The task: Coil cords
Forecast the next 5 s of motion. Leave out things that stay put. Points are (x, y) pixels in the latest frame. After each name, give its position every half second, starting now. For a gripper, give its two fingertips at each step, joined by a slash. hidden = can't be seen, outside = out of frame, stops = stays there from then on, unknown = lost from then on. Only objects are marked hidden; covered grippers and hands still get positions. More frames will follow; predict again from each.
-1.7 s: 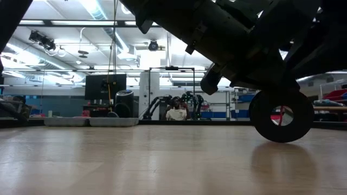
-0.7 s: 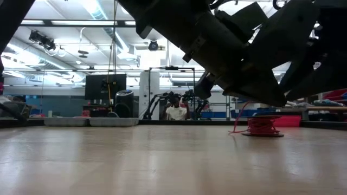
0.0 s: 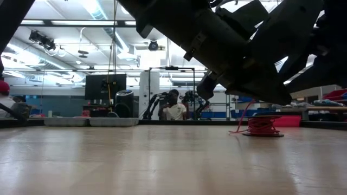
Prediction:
red cord: (259, 125) (260, 125) (260, 125) (262, 123) (264, 122) (266, 122) (267, 121) (270, 123) (272, 125) stops
robot's left gripper: (287, 98)/(289, 97) (288, 97)/(290, 97) (284, 95)/(286, 94) (310, 69)/(312, 68) (311, 68)/(313, 66) (308, 72)/(310, 71) (287, 90)/(296, 85) (245, 89)/(254, 87) (240, 79)/(243, 86) (246, 99)/(245, 111) (251, 107)/(249, 121)
robot's right gripper: (283, 91)/(274, 85) (277, 90)/(277, 90) (283, 90)/(283, 90) (282, 84)/(277, 81) (289, 71)/(285, 70) (294, 73)/(293, 73) (297, 70)/(297, 70) (314, 68)/(314, 68) (310, 87)/(310, 87) (305, 86)/(305, 86) (304, 88)/(304, 88)

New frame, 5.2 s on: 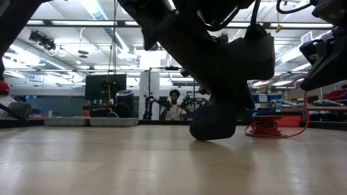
black spool of red cord: (266, 126) (269, 123) (264, 122) (260, 116) (263, 91) (274, 52) (290, 23) hidden hidden hidden hidden
red cord: (272, 125) (274, 122) (271, 114) (269, 102) (273, 78) (282, 46) (304, 19) (315, 14) (304, 11) hidden (298, 135)
robot's left gripper: (253, 107)/(250, 120) (257, 118)/(257, 119) (252, 120)/(252, 120) (247, 110)/(247, 110) (253, 68)/(253, 68) (252, 41)/(252, 41) outside outside outside outside outside
robot's right gripper: (304, 87)/(304, 87) (304, 84)/(304, 84) (300, 59)/(300, 59) (308, 39)/(308, 39) (324, 21)/(324, 21) (321, 15)/(321, 15) (311, 20)/(311, 20) (312, 32)/(312, 32) (311, 23)/(311, 23) (306, 5)/(306, 5) outside/(332, 59)

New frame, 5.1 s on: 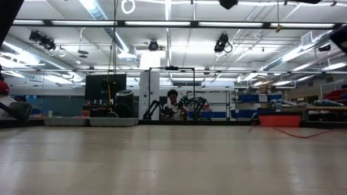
black spool of red cord: hidden hidden hidden hidden hidden hidden hidden hidden (336, 63) (332, 32) (327, 1)
red cord: (298, 135) (298, 136) (298, 136) (298, 136) hidden hidden hidden (303, 133) (319, 121) (314, 119) (309, 117)
robot's left gripper: outside outside outside outside (326, 98)/(342, 114) (341, 96)/outside (345, 101)/outside (339, 102)/(339, 102) outside outside outside
robot's right gripper: outside/(346, 65) outside outside outside outside outside outside outside outside outside/(343, 62) outside

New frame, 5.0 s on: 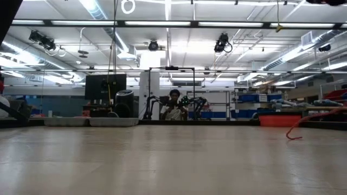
red cord: (309, 117) hidden hidden hidden hidden hidden (262, 38) (259, 28) (251, 24) (249, 20) (243, 22)
robot's right gripper: outside outside outside outside outside/(336, 39) outside outside outside/(263, 3) (273, 3)/(266, 9) outside/(259, 4) outside/(253, 3)

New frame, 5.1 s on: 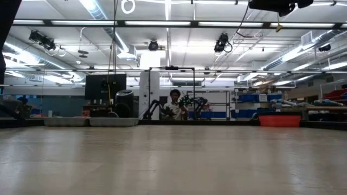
black spool of red cord: hidden hidden hidden hidden hidden (234, 16) (239, 21) (253, 5) (260, 1) (262, 0) hidden
red cord: (241, 23) (247, 23) (255, 26) (265, 29) (270, 26) (253, 17) (242, 18) (250, 21) (260, 28) (257, 32) hidden
robot's left gripper: outside outside outside outside outside (223, 13)/(223, 13) (225, 18)/(225, 18) outside outside outside outside
robot's right gripper: outside/(251, 5) outside/(251, 3) (253, 21)/(253, 21) (264, 25)/(264, 25) (272, 20)/(272, 20) (265, 0)/(265, 0) outside (247, 11)/(247, 11) (267, 14)/(267, 14) (264, 20)/(264, 20) (294, 36)/(292, 38)

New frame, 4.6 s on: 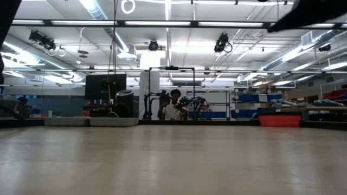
black spool of red cord: (263, 0) hidden hidden hidden hidden hidden hidden hidden (243, 10) (248, 5) hidden
red cord: (256, 33) hidden hidden hidden hidden (255, 10) hidden hidden (238, 11) (243, 6) hidden
robot's left gripper: outside outside outside outside outside outside outside outside (230, 8)/(230, 8) outside outside
robot's right gripper: (267, 27)/(267, 27) (298, 28)/(295, 31) outside/(274, 4) (257, 4)/(253, 4) (249, 5)/(249, 6) (253, 27)/(253, 27) (281, 3)/(281, 3) outside outside outside outside

